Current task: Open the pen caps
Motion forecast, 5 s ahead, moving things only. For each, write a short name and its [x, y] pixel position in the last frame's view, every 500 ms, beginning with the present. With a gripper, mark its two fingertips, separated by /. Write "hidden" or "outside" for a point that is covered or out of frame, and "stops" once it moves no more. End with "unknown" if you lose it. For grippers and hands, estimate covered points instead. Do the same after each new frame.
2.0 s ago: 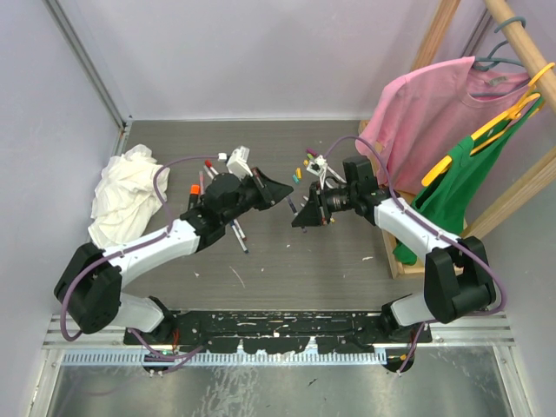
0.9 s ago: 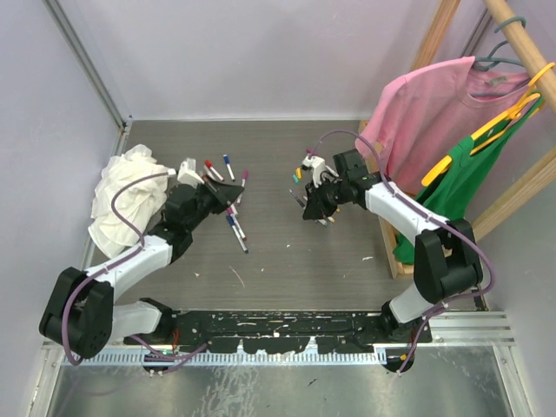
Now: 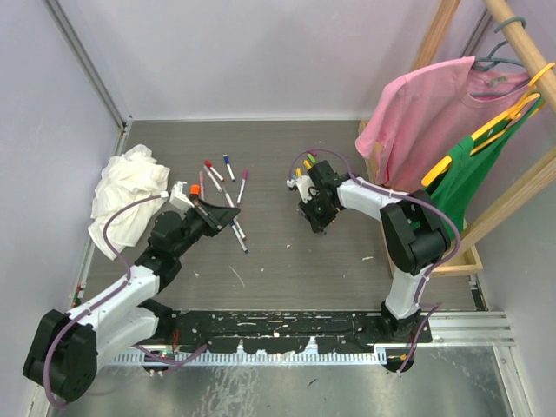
clear pen cap: hidden hidden hidden hidden [267, 203] [282, 198] [288, 191] stops
robot's left gripper: [236, 210]/[237, 209] [236, 213]/[237, 212] [236, 214]/[237, 214] [239, 216]/[240, 215] [253, 205]/[254, 203] [282, 195]/[283, 194] [287, 190]/[290, 189] [286, 193]/[291, 190] [282, 188]/[291, 184] [244, 208]/[265, 204] [233, 225]/[253, 224]
robot's right gripper: [315, 230]/[317, 229] [314, 230]/[318, 226] [314, 230]/[318, 226] [310, 224]/[315, 220] [310, 208]/[315, 204] [315, 206]/[319, 202] [315, 205]/[320, 201] [316, 204]/[320, 200] [315, 205]/[320, 201] [312, 206]/[316, 201] [311, 205]/[315, 200]

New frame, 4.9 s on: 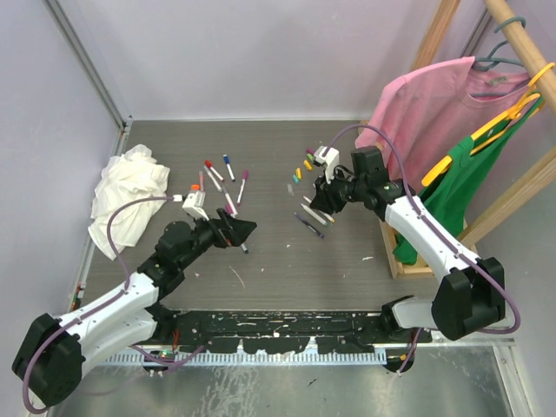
robot's left gripper: [234, 222]/[254, 222] [228, 229]/[247, 224] [227, 239]/[248, 227] [228, 239]/[249, 227] [228, 237]/[246, 228] [231, 229]/[243, 224] [235, 230]/[239, 228] [235, 230]/[239, 229] [232, 234]/[238, 232] [231, 235]/[233, 234] [227, 234]/[229, 233]

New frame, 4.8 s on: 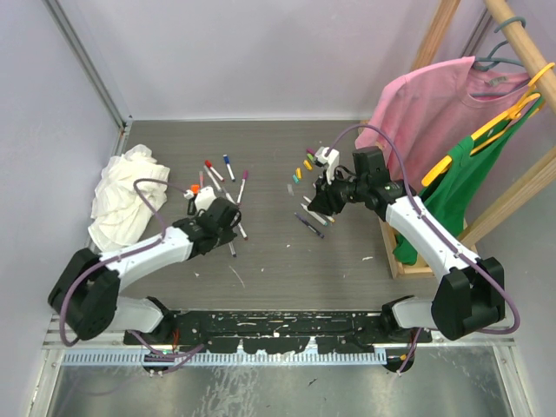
white marker with blue end: [228, 237] [238, 236] [252, 229] [267, 221] [281, 213] [291, 212] [291, 210] [290, 212] [291, 218] [291, 219] [292, 223]
blue marker cap: hidden [234, 215] [248, 207] [262, 199] [276, 191] [285, 191] [284, 189] [281, 192] [280, 198] [281, 199] [281, 203]
robot's left gripper: [226, 233]/[228, 233] [237, 231]/[238, 231] [261, 227]/[262, 227] [267, 216]/[268, 216] [279, 209]/[280, 209] [291, 208]/[292, 208] [287, 205]/[293, 206] [258, 196]/[272, 198] [273, 201]/[283, 201] [284, 198]/[288, 198] [288, 199]/[289, 199]
robot's right gripper: [308, 207]/[312, 202] [302, 214]/[305, 209] [299, 217]/[300, 212] [297, 220]/[298, 214] [290, 228]/[292, 219] [285, 227]/[287, 222] [286, 226]/[286, 224] [286, 229]/[286, 227] [288, 234]/[288, 232] stops

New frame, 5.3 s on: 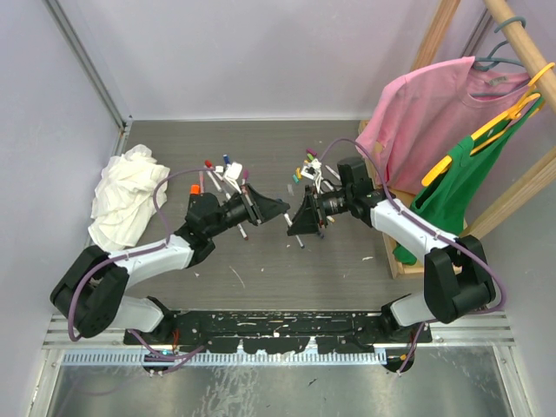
white marker with blue end: [292, 227] [293, 229] [291, 225] [295, 229] [302, 229] stops
blue marker cap: [281, 206] [279, 203] [259, 177] [233, 152] hidden [228, 216] [228, 220] [236, 221] [251, 214] [266, 207] [280, 202]
robot's left gripper: [288, 205]/[289, 206] [287, 206]/[288, 206] [278, 194]/[279, 194] [235, 154]/[236, 154] [218, 200]/[219, 199] [226, 212]/[227, 211] [227, 216]/[228, 215] [234, 222]/[235, 221] [248, 223]/[249, 222] [267, 205]/[269, 204] [278, 203]/[280, 202]
robot's right gripper: [288, 232]/[288, 227] [287, 228]/[287, 226] [284, 221]/[285, 220] [292, 230]/[293, 229] [300, 233]/[301, 232] [304, 232]/[305, 230] [302, 232]/[306, 228] [302, 230]/[307, 226] [297, 212]/[301, 207] [302, 208]/[309, 196] [305, 209]/[311, 199]

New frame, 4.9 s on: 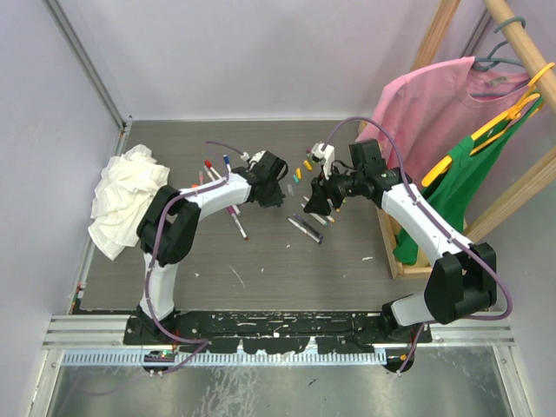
magenta marker cap: [229, 208] [229, 208] [229, 208] hidden [229, 208] hidden hidden hidden hidden [235, 205] [243, 200]
robot's left gripper: [277, 202]/[279, 201] [277, 203]/[284, 201] [273, 203]/[282, 201] [258, 220]/[271, 219] [228, 221]/[254, 217] [225, 220]/[249, 213] [230, 225]/[242, 222] [233, 226]/[239, 225] [231, 230]/[234, 229] [232, 229]/[234, 228] [245, 221]/[247, 220]
robot's right gripper: [305, 209]/[311, 198] [305, 210]/[311, 199] [305, 210]/[311, 200] [305, 211]/[311, 200] [305, 211]/[310, 200] [305, 211]/[310, 201] [305, 212]/[310, 201] [305, 212]/[311, 201] [304, 212]/[310, 202] [299, 217]/[304, 207] [296, 219]/[300, 210]

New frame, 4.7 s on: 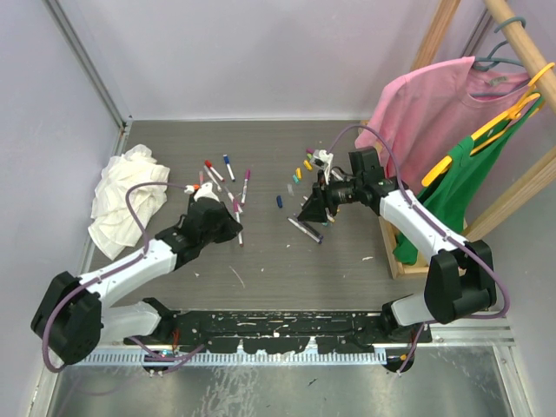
white marker with magenta end: [238, 224] [253, 216] [262, 213] [270, 210] [284, 207] [282, 207] [283, 207] [284, 210] [284, 212] [285, 218] [285, 226]
magenta marker cap: [235, 205] [250, 196] [259, 192] [267, 189] [279, 188] [277, 187] [276, 186] hidden hidden hidden hidden
robot's left gripper: [238, 227]/[240, 226] [252, 219]/[254, 219] [262, 216]/[264, 216] [270, 215]/[272, 214] [284, 210]/[286, 210] [277, 209]/[289, 207] [251, 197]/[270, 189] [265, 198]/[280, 191] [274, 196]/[280, 193] [277, 197]/[280, 196] [279, 207]/[281, 206]
robot's right gripper: [298, 218]/[302, 208] [295, 220]/[298, 211] [294, 220]/[296, 212] [288, 224]/[291, 217] [280, 225]/[283, 222] [281, 225]/[282, 224] [282, 223]/[283, 222] [284, 228]/[285, 226] [285, 229]/[286, 228] [286, 231]/[287, 229] [281, 232]/[283, 228]

